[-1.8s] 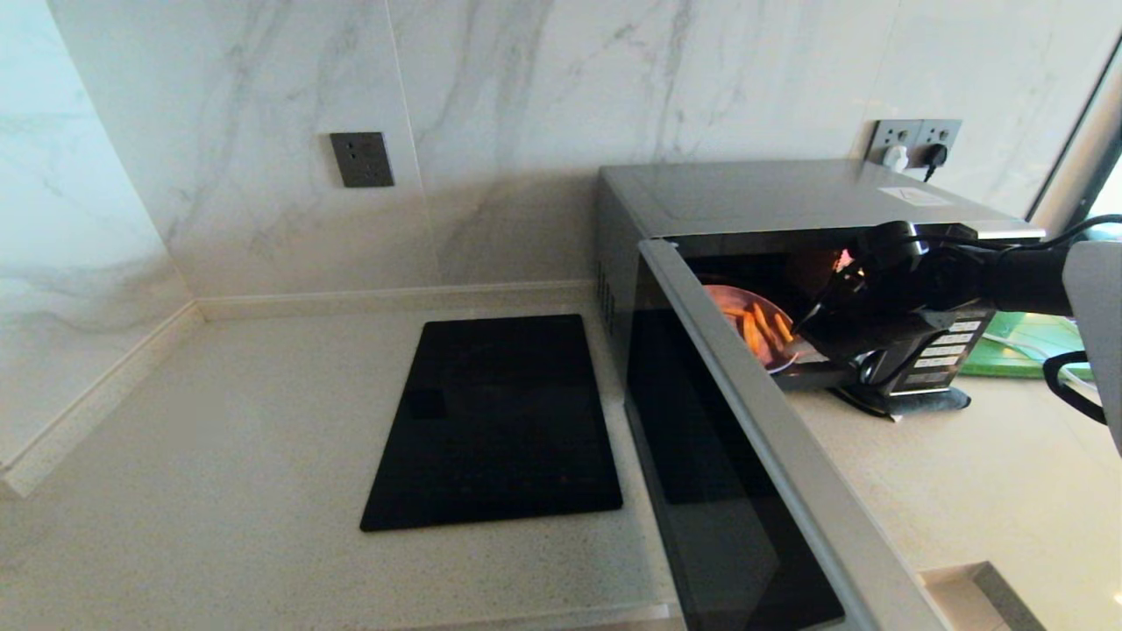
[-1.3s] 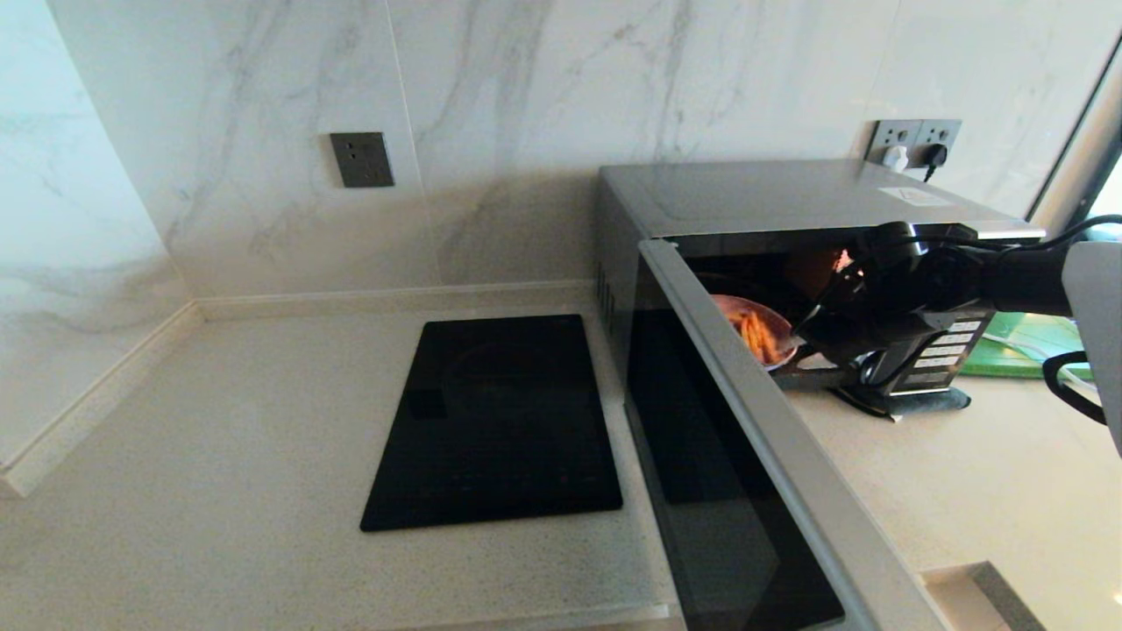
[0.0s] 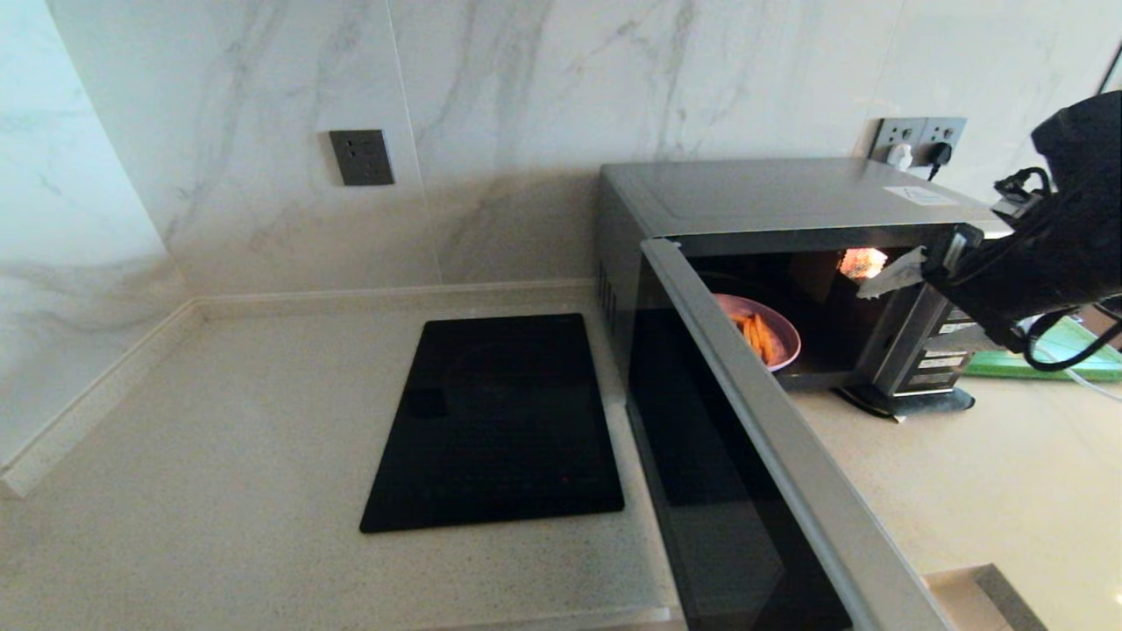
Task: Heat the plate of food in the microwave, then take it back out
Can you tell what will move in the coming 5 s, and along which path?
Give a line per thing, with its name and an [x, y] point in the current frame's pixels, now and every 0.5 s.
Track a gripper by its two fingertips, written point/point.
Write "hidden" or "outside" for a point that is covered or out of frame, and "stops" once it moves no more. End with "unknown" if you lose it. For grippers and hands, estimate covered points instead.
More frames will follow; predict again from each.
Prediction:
black glass microwave door: [750, 477] [750, 477] [750, 477] [750, 477] [750, 477] [752, 476] [766, 471] [801, 440] [836, 410] [851, 380] [827, 352]
robot's right gripper: [848, 283]/[909, 333] [956, 282]/[1036, 350] [1021, 287]/[1055, 316] [964, 253]/[965, 254] [875, 391]/[876, 392] [759, 527]/[762, 525] [751, 486]/[755, 485] [803, 401]/[806, 401] [853, 331]/[856, 332] [853, 296]/[856, 297] [856, 263]/[858, 264]

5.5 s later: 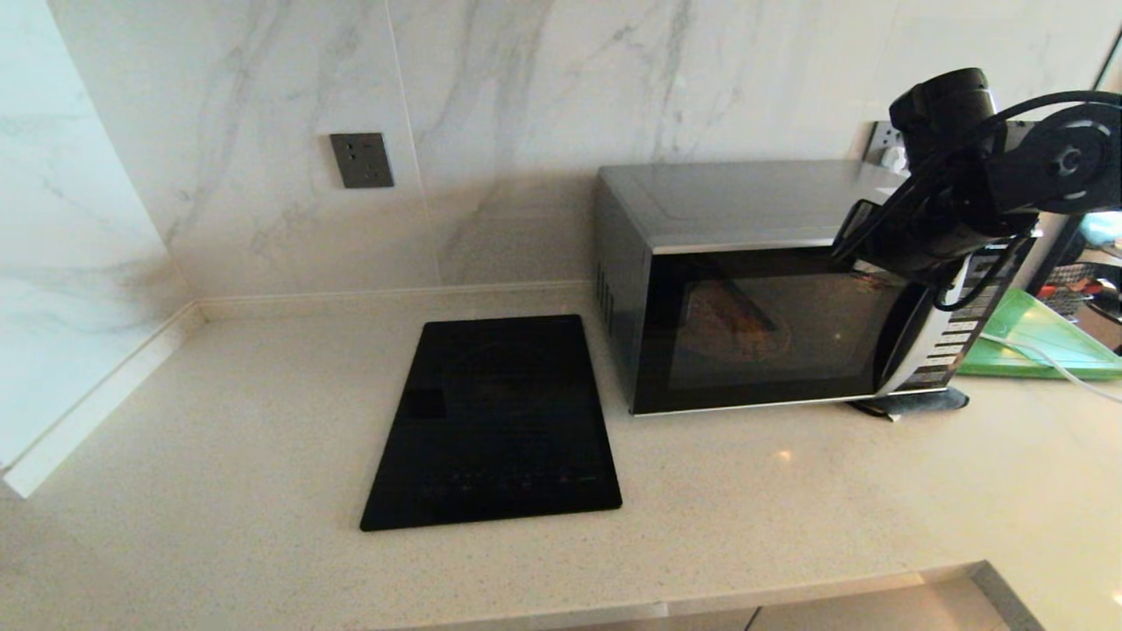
robot's right gripper: [847, 253]/[849, 254] [854, 247]/[856, 247] [940, 267]/[943, 268] outside outside outside outside outside outside stops

